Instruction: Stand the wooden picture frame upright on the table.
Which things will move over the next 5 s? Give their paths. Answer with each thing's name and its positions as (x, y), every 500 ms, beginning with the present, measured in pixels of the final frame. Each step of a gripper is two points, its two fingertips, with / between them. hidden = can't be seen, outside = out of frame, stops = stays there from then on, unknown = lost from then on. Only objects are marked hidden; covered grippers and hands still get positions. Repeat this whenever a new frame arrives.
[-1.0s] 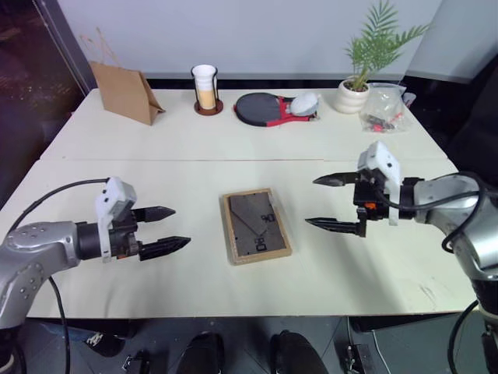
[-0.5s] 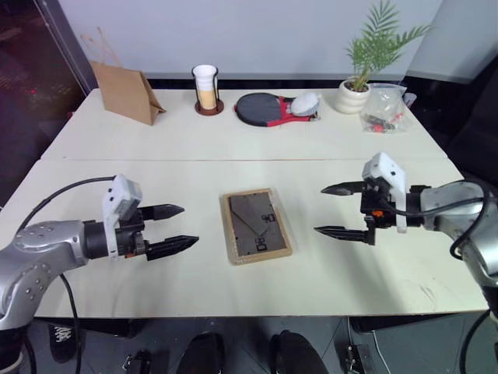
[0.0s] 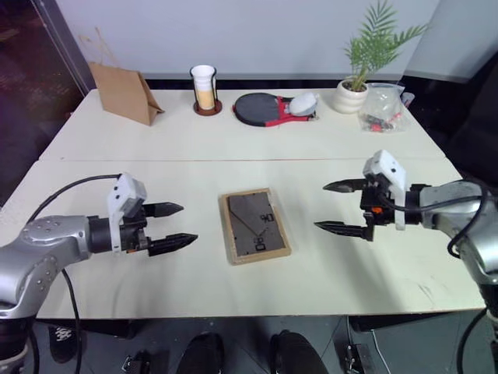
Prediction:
wooden picture frame: (256, 226) (253, 226) (249, 227) (241, 229) (238, 230) (237, 230) (237, 223) (237, 208) (238, 193) stops
left gripper: (184, 207)/(198, 235) (197, 219)/(205, 239) (211, 233)/(213, 242) (214, 244)/(212, 247) (211, 241)/(207, 244) (220, 232)/(212, 238) (228, 232)/(220, 237) (231, 220)/(223, 227) (233, 209)/(226, 217) (237, 210)/(229, 218) (238, 211)/(230, 219)
right gripper: (322, 188)/(314, 223) (307, 201)/(301, 225) (286, 217)/(285, 229) (270, 232)/(271, 235) (271, 235)/(272, 238) (274, 235)/(275, 237) (268, 222)/(268, 226) (274, 192)/(271, 200) (280, 161)/(275, 174) (263, 161)/(254, 189) (257, 162)/(248, 196)

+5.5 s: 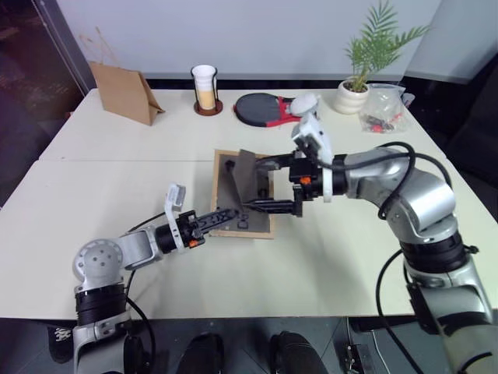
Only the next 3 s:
wooden picture frame: (243, 194) (239, 188) (244, 179) (245, 184) (240, 188) (242, 178) (243, 188)
left gripper: (239, 212)/(231, 221) (234, 206)/(227, 215) (237, 199)/(230, 209) (240, 202)/(232, 211) (166, 178)/(184, 191) (178, 182)/(196, 198) (184, 183)/(201, 200)
right gripper: (251, 164)/(241, 204) (264, 169)/(261, 160) (258, 176)/(251, 153) (258, 168)/(251, 155) (250, 195)/(246, 208) (251, 201)/(247, 214) (255, 209)/(251, 228)

